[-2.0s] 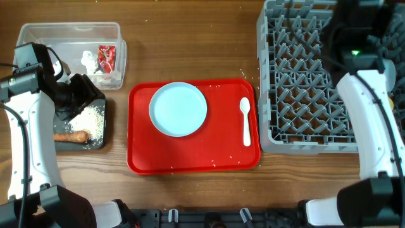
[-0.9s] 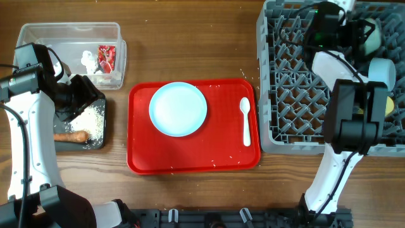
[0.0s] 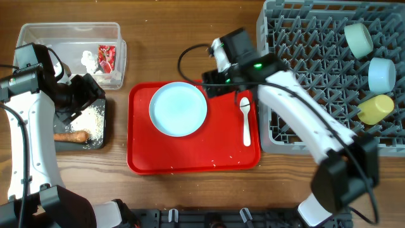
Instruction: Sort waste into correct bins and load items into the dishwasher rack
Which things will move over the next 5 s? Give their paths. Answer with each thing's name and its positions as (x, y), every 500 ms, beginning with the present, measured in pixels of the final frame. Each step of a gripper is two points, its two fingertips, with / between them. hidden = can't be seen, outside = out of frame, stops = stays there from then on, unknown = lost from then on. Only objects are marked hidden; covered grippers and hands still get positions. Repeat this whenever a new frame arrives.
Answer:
light blue plate: (178, 109) (178, 109) (182, 115) (295, 14) (296, 25) (297, 36) (297, 41) stops
white plastic spoon: (246, 121) (246, 121) (246, 121) (246, 121) (246, 121) (246, 121) (246, 121) (246, 121) (245, 121) (247, 116) (259, 102)
robot's right gripper: (203, 86)/(225, 80) (202, 113)/(210, 112) (209, 112)/(210, 112) (352, 12)/(353, 12) (346, 32)/(346, 32) (282, 49)/(305, 40) (229, 76)/(257, 70) (224, 115)/(251, 114) (227, 118)/(252, 117) (237, 119)/(241, 119) (246, 101)/(247, 101)

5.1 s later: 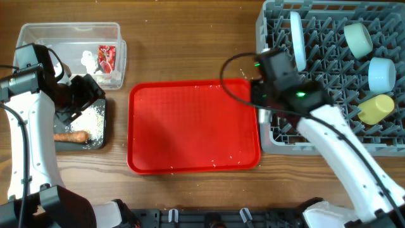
white plastic spoon: (262, 99) (278, 102) (273, 114) stops
robot's left gripper: (81, 111)/(103, 93) (81, 111)/(103, 93) (112, 99)/(143, 90) (98, 119)/(134, 112) (93, 148)/(130, 142) (94, 149)/(130, 143) (94, 149)/(131, 143) (94, 149)/(131, 143) (94, 149)/(131, 143) (96, 139)/(131, 134) (103, 120)/(136, 119)
robot's right gripper: (261, 89)/(262, 89) (278, 97)/(281, 96) (267, 73)/(297, 71) (275, 95)/(310, 93) (285, 124)/(320, 123) (291, 117)/(328, 114) (286, 116)/(322, 113) (283, 119)/(317, 115) stops

